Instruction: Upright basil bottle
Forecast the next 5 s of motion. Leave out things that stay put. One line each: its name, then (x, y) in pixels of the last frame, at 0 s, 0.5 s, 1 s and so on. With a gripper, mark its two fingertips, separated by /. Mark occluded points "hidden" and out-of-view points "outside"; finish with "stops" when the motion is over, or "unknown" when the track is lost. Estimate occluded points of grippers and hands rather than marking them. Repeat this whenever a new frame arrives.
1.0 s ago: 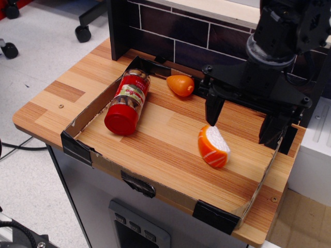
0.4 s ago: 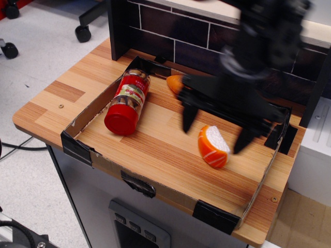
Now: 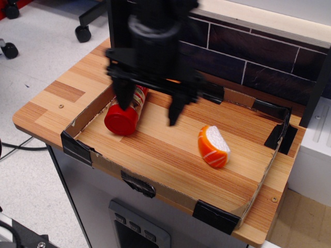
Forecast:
basil bottle with red cap: (128, 102) (128, 102) (128, 102) (128, 102) (128, 102) (128, 102) (123, 98) (114, 90) (123, 84) (126, 97) (129, 103)
black robot gripper: (124, 110)/(172, 126) (90, 110)/(135, 119) (92, 119)/(135, 127) (97, 122)/(138, 129) (98, 125)/(139, 133) (99, 129)/(138, 137) (93, 121)/(134, 129) (85, 98)/(129, 105) (94, 83)/(140, 87) (96, 88)/(143, 90) (96, 74)/(144, 78)

